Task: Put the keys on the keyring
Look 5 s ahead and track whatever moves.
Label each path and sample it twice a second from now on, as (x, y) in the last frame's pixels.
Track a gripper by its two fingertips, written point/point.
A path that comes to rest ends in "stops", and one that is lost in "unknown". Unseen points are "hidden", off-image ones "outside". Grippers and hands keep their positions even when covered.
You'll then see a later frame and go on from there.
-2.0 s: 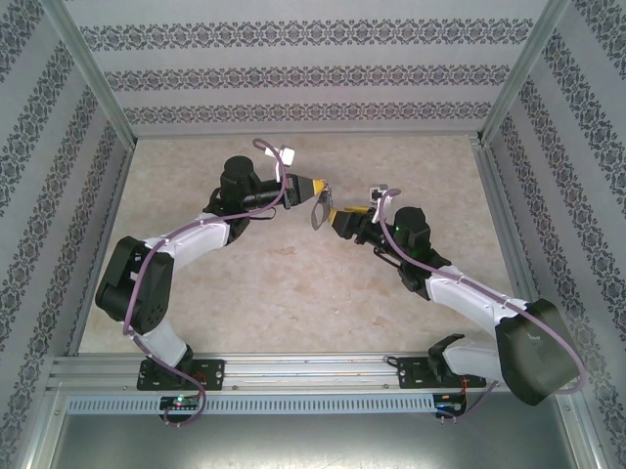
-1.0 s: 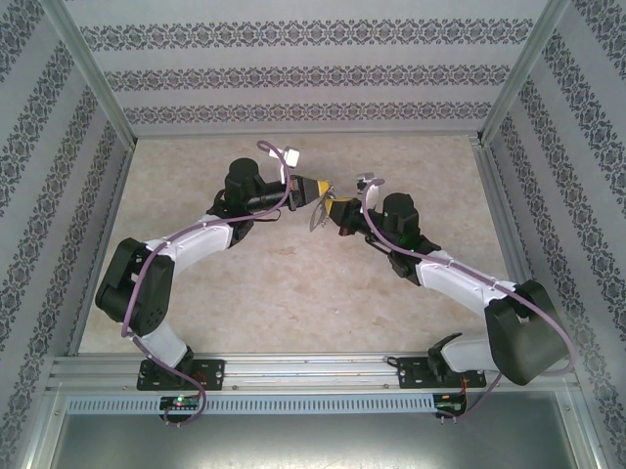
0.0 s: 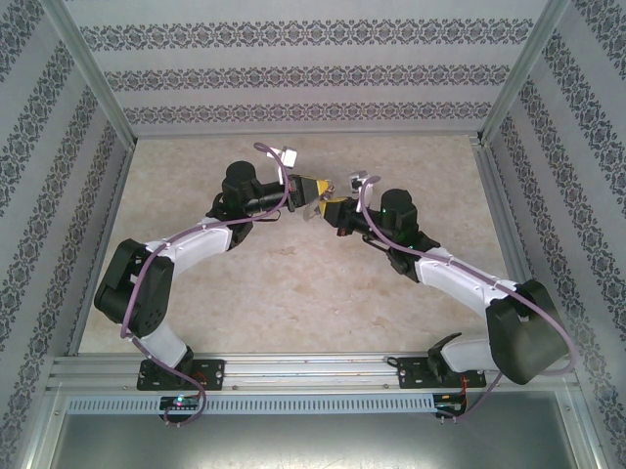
robot's left gripper: (327, 184)/(327, 184) (325, 179)/(325, 179) (325, 177)/(325, 177) (325, 177)/(325, 177) (325, 177)/(325, 177) (325, 176)/(325, 176) (316, 170)/(320, 173) (316, 170)/(318, 173) (317, 177)/(319, 179) (320, 179)/(322, 181) (323, 180)/(323, 182)
robot's right gripper: (320, 205)/(322, 204) (347, 199)/(355, 197) (339, 177)/(344, 177) (334, 171)/(338, 172) (330, 174)/(332, 175) (328, 176)/(328, 176) (333, 174)/(334, 174) (327, 177)/(327, 177) (325, 182)/(326, 182) stops

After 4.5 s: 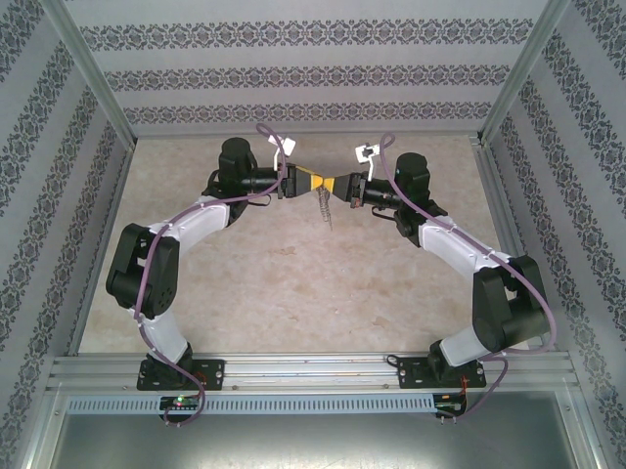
robot's right gripper: (325, 182)/(326, 182) (325, 182)/(326, 182) (326, 181)/(326, 181) (340, 190)/(347, 190) (328, 207)/(337, 204) (315, 200)/(324, 197) (320, 206)/(329, 203) (342, 215)/(350, 212) (353, 197)/(356, 196) (328, 191)/(329, 191) (331, 189)/(334, 189)

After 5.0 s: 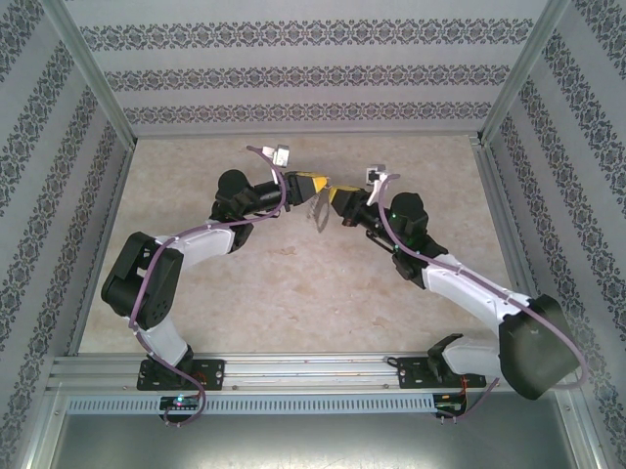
metal keyring holder: (319, 207) (321, 207) (324, 208) (327, 209) (326, 210) (325, 212) (328, 217) (331, 221) stops
key with blue tag: (322, 197) (326, 198) (329, 199) (334, 200) (335, 197) (337, 195) stops
robot's left gripper: (325, 180)/(325, 180) (328, 183)/(328, 183) (328, 183)/(328, 183) (329, 183)/(329, 183) (329, 183)/(329, 183) (330, 184)/(330, 184) (330, 184)/(330, 184) (331, 189)/(331, 189) (333, 199)/(333, 199) stops
robot's right gripper: (331, 189)/(333, 189) (344, 194)/(357, 192) (341, 206)/(356, 202) (331, 215)/(348, 209) (329, 203)/(346, 196) (333, 202)/(338, 200) (337, 205)/(337, 204) stops

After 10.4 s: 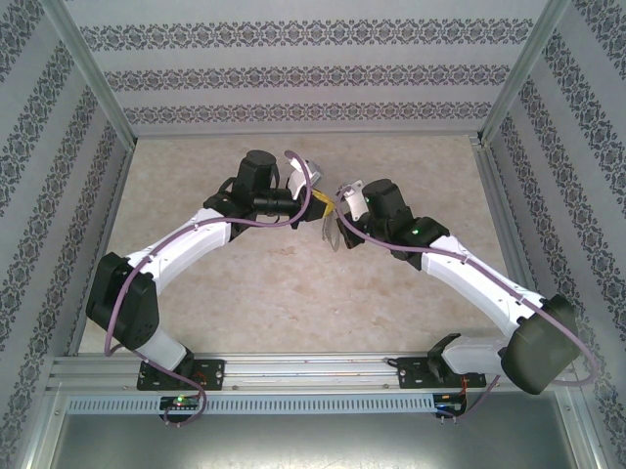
metal keyring holder: (331, 229) (330, 229) (330, 229) (332, 231) (333, 230) (338, 230) (333, 229) (330, 227) (336, 219) (334, 201) (299, 184)
key with blue tag: (339, 208) (343, 206) (343, 205) (343, 204) (340, 206) (345, 206) (343, 206) (344, 205) (349, 214) (343, 218) (303, 196)
robot's left gripper: (333, 206)/(333, 206) (333, 206)/(333, 206) (334, 207)/(334, 207) (334, 207)/(334, 207) (334, 207)/(334, 207) (334, 207)/(334, 207) (334, 207)/(334, 207) (334, 207)/(334, 207) (330, 201)/(336, 211) (300, 182)/(320, 201) (274, 175)/(301, 192)
robot's right gripper: (341, 220)/(342, 219) (347, 217)/(348, 216) (348, 217)/(349, 216) (343, 213)/(344, 212) (343, 214)/(343, 213) (347, 212)/(347, 212) (343, 215)/(344, 215) (345, 211)/(346, 210) (353, 208)/(354, 208) (341, 193)/(342, 193) (302, 181)/(303, 181)

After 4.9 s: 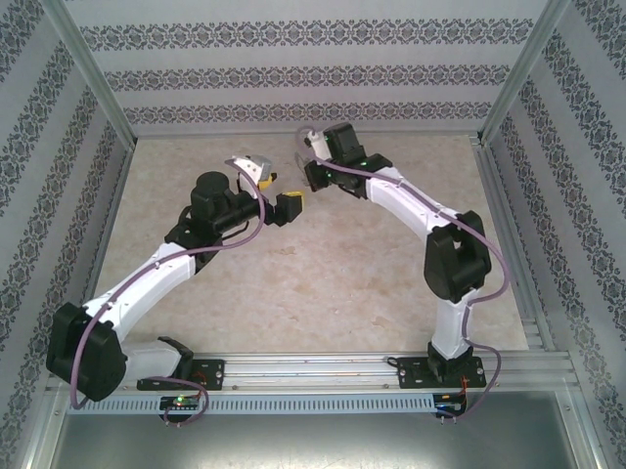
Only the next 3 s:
metal keyring holder: (303, 171) (293, 213) (292, 224) stops
key with blue tag: (310, 183) (292, 238) (288, 259) stops
robot's left gripper: (277, 176)/(303, 193) (271, 177)/(298, 194) (273, 182)/(299, 198) (259, 181)/(289, 195) (194, 208)/(231, 214) (184, 230)/(218, 231) (189, 214)/(221, 216)
robot's right gripper: (309, 172)/(309, 172) (293, 241)/(293, 240) (284, 269)/(295, 264) (322, 244)/(353, 237) (418, 213)/(454, 223) (422, 220)/(457, 225) (412, 211)/(446, 214)

